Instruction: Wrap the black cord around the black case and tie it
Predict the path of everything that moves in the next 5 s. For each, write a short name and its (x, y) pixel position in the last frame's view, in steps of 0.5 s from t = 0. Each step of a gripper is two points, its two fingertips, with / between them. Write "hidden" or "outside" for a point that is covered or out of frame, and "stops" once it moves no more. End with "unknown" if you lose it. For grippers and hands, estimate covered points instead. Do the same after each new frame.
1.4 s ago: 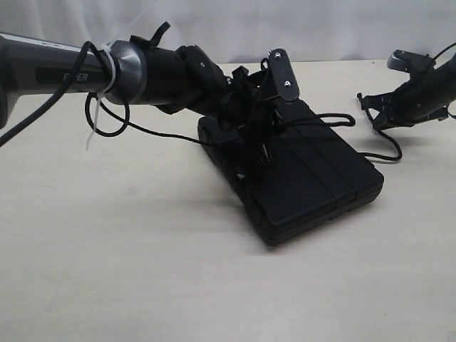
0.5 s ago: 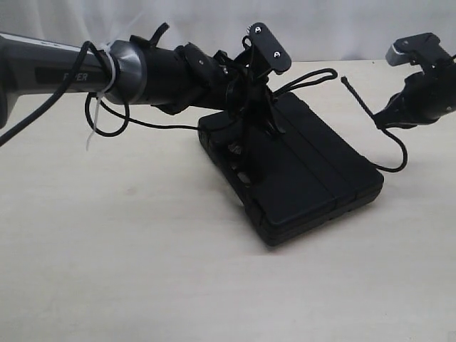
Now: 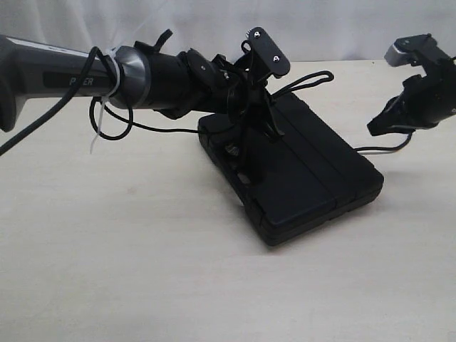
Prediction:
black cord: (313, 115) (311, 114) (308, 113) (305, 111) (306, 111) (306, 111) (306, 111) (305, 111) (308, 115) (298, 112) (294, 110)
robot's left gripper: (270, 100)/(272, 102) (271, 101)/(273, 103) (271, 101)/(273, 103) (271, 101)/(273, 103) (270, 100)/(272, 102) (270, 100)/(272, 102) (270, 100)/(272, 102) (270, 100)/(272, 102) (270, 98)/(271, 101) (264, 92)/(266, 94) (256, 88)/(258, 90)
robot's right gripper: (371, 130)/(372, 129) (387, 155)/(414, 169) (370, 141)/(378, 153) (365, 143)/(367, 144) (373, 130)/(375, 130) (368, 110)/(387, 113) (365, 121)/(385, 119) (361, 123)/(364, 123) (370, 136)/(372, 136) (348, 133)/(350, 132) (354, 136)/(356, 135)

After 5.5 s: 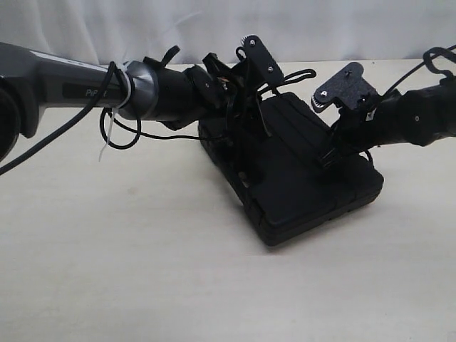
black cord: (294, 113) (294, 113) (294, 113) (294, 114) (298, 117) (303, 123) (310, 135) (314, 140) (315, 140) (317, 137) (322, 124)
robot's left gripper: (257, 96)/(259, 98) (255, 100)/(257, 102) (255, 100)/(257, 103) (255, 100)/(257, 103) (255, 100)/(257, 103) (280, 122)/(282, 125) (295, 153)/(296, 156) (295, 150)/(296, 153) (295, 150)/(295, 153) (295, 151)/(296, 154) (289, 157)/(289, 163)
robot's right gripper: (332, 137)/(334, 135) (334, 129)/(336, 127) (336, 131)/(337, 129) (341, 129)/(343, 127) (348, 116)/(350, 114) (344, 119)/(346, 117) (340, 124)/(342, 122) (337, 145)/(360, 128) (314, 100)/(337, 92) (325, 110)/(327, 109) (325, 62)/(328, 61)

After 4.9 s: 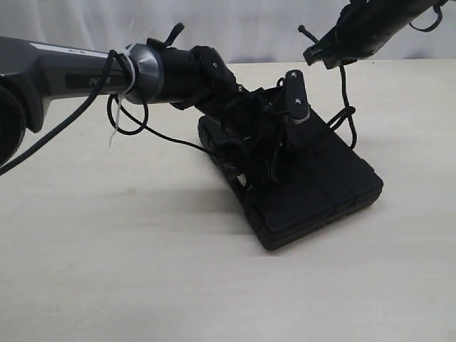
black plastic case: (291, 172) (274, 172) (257, 172) (257, 172) (257, 172) (257, 172) (257, 172) (257, 172) (259, 172) (271, 170) (279, 169)
black cord: (323, 126) (315, 118) (306, 109) (307, 118) (307, 118) (307, 118) (309, 117) (310, 118) (322, 132) (338, 142) (345, 143)
robot's left gripper: (293, 158)/(294, 161) (271, 141)/(270, 170) (292, 111)/(297, 127) (296, 140)/(296, 140) (292, 114)/(299, 132) (321, 134)/(321, 134) (320, 131)/(320, 131) (312, 140)/(312, 140) (296, 131)/(296, 131) (282, 147)/(282, 147) (299, 119)/(299, 119)
robot's right gripper: (325, 65)/(328, 64) (329, 34)/(332, 33) (339, 0)/outside (340, 0)/outside outside outside outside outside (442, 64)/(446, 65) outside outside

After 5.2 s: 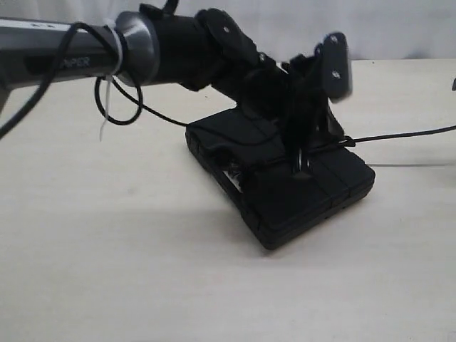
black plastic case: (279, 169) (279, 169) (279, 169) (272, 168) (237, 164) (216, 163) (216, 163) (217, 163) (220, 163) (223, 162) (224, 162)
black cord: (345, 143) (345, 145) (345, 145) (340, 148) (316, 161) (308, 172) (308, 172) (309, 170) (310, 162) (312, 155) (313, 158)
robot's left gripper: (343, 139)/(343, 139) (298, 161)/(298, 161) (220, 119)/(220, 119) (189, 97)/(189, 97) (181, 96)/(181, 96) (183, 110)/(183, 110) (183, 115)/(183, 115) (183, 116)/(183, 116) (184, 115)/(184, 115) (186, 114)/(186, 114) (218, 142)/(218, 142)
robot's right gripper: outside (436, 66)/outside (389, 112)/(392, 112) (368, 165)/(370, 164) (295, 181)/(297, 180) (294, 178)/(300, 172) (295, 166)/(314, 147) (296, 173)/(311, 156) (305, 147)/(313, 138) (326, 151)/(328, 148) (331, 164)/(333, 162)

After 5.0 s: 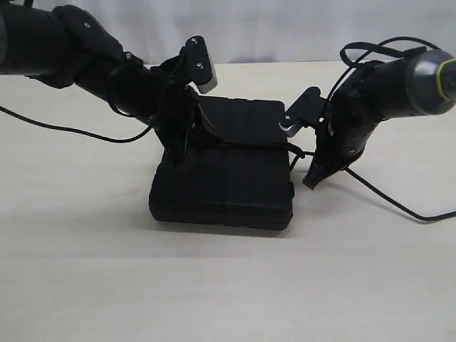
black cord: (313, 158) (313, 158) (313, 155) (313, 155) (312, 154) (310, 153) (307, 151) stops
robot's left gripper: (218, 142)/(218, 142) (218, 142)/(218, 142) (219, 143)/(219, 143) (219, 144)/(219, 144) (219, 144)/(219, 144) (219, 143)/(219, 143) (177, 78)/(177, 78) outside outside outside outside
robot's right gripper: (331, 164)/(333, 162) (331, 168)/(333, 165) (337, 150)/(358, 129) (372, 198)/(394, 177) (407, 185)/(409, 182) (402, 168)/(417, 144) (357, 73)/(369, 61) outside outside outside outside

